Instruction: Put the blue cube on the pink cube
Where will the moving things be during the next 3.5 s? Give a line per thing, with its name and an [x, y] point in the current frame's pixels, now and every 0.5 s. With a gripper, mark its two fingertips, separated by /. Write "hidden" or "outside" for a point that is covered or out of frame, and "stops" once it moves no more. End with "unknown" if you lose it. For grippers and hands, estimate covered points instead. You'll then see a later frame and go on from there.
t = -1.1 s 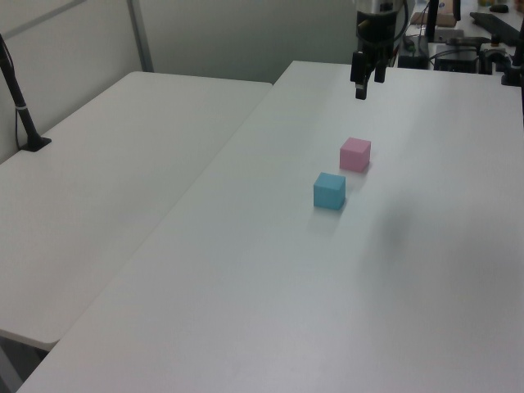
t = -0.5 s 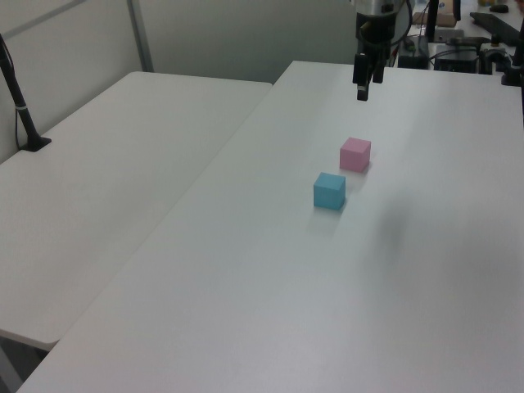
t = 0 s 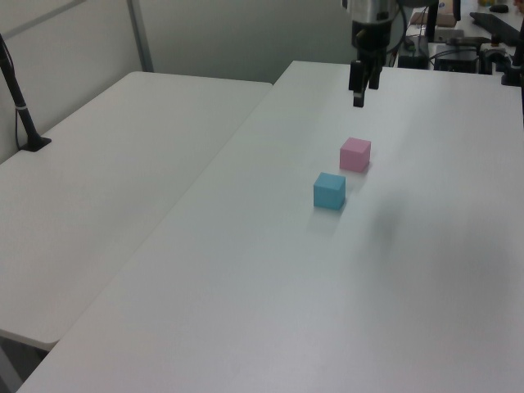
blue cube: [329, 191] [329, 191] [329, 191] [329, 190] [333, 167] [344, 135] [355, 132] [359, 136]
gripper: [372, 91]/[358, 108] [345, 152]/[333, 171] [340, 168]/[329, 189] [335, 181]/[325, 200] [336, 164]/[328, 177] [349, 127]/[341, 139] [357, 128]/[350, 139] [364, 120]/[352, 138]

